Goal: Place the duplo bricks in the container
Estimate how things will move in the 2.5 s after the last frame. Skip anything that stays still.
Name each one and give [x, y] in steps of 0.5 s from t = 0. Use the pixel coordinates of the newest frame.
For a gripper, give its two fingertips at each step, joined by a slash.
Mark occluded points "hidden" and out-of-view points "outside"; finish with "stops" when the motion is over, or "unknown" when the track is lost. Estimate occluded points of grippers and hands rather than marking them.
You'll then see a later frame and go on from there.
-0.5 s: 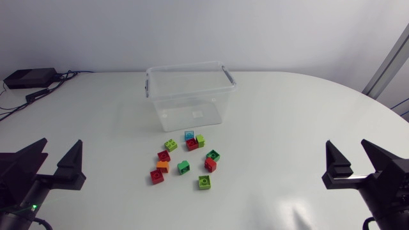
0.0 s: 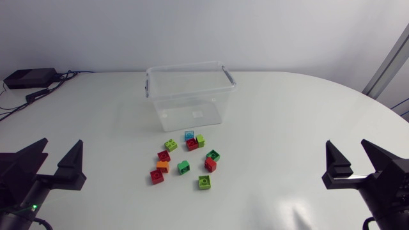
robot's left gripper: [52, 142]/[88, 145] [46, 134]/[83, 138] [96, 140]/[124, 151] [140, 168]/[154, 190] [152, 177]/[159, 197] [157, 182]/[160, 191]
robot's right gripper: [325, 142]/[362, 142] [323, 141]/[360, 139] [312, 131]/[348, 127] [294, 144]/[324, 138] [278, 158]/[304, 143] [246, 174]/[265, 156]

